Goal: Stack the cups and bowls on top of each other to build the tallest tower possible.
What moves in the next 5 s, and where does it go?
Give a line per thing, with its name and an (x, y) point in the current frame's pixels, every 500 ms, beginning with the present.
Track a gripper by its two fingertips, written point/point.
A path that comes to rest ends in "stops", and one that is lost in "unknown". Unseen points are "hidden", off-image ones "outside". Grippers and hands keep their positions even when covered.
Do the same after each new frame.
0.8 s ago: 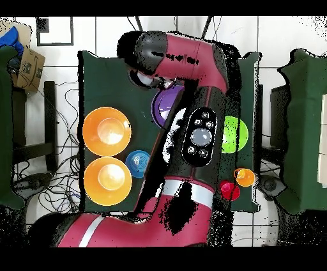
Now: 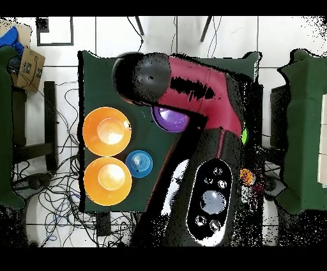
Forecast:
gripper: (162, 78)/(172, 88) (172, 101)/(181, 111) (193, 134)/(203, 143) (214, 154)/(224, 161) (207, 158)/(218, 164) (195, 158)/(206, 163) (192, 156)/(202, 160) (189, 155)/(200, 159) (190, 155)/(200, 159) (186, 154)/(197, 157) (182, 154)/(192, 156)

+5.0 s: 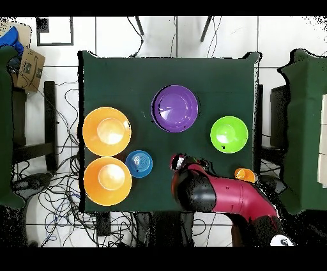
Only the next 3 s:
gripper: (182, 153)/(193, 156) (177, 158)/(187, 160) (174, 160)/(184, 162) (174, 155)/(185, 156) (175, 149)/(185, 150) stops

